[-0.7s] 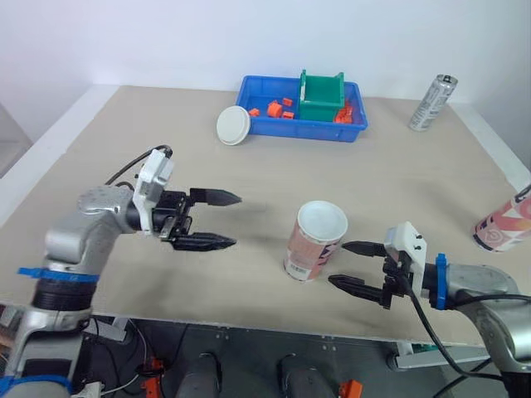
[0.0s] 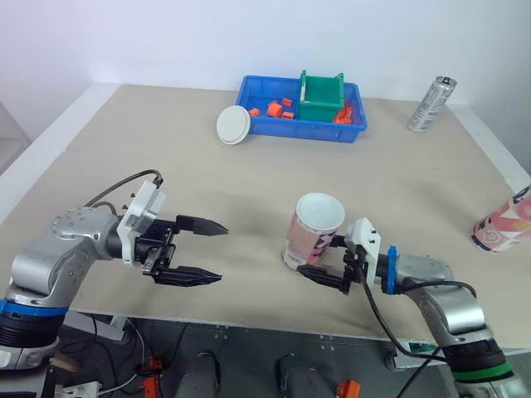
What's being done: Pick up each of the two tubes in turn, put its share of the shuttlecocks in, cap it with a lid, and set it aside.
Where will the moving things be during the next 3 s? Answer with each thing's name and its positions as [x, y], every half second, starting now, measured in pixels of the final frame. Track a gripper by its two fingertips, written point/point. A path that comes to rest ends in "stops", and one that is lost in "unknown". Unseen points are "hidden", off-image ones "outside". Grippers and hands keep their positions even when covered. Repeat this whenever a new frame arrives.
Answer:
pink tube with purple X pattern: [312, 231] [311, 229] [367, 192] [426, 179] [456, 191] [454, 192] [446, 189]
left gripper: [228, 231]/[222, 277] [230, 228]/[225, 272] [265, 199]/[266, 239] [305, 180]/[314, 215] [327, 176]/[341, 209] [300, 186]/[314, 216] [246, 208]/[259, 232]
right gripper: [311, 237]/[296, 268] [305, 230]/[287, 258] [356, 192]/[331, 215] [415, 178]/[385, 195] [443, 194]/[413, 208] [427, 213]/[399, 228] [402, 233]/[378, 248]

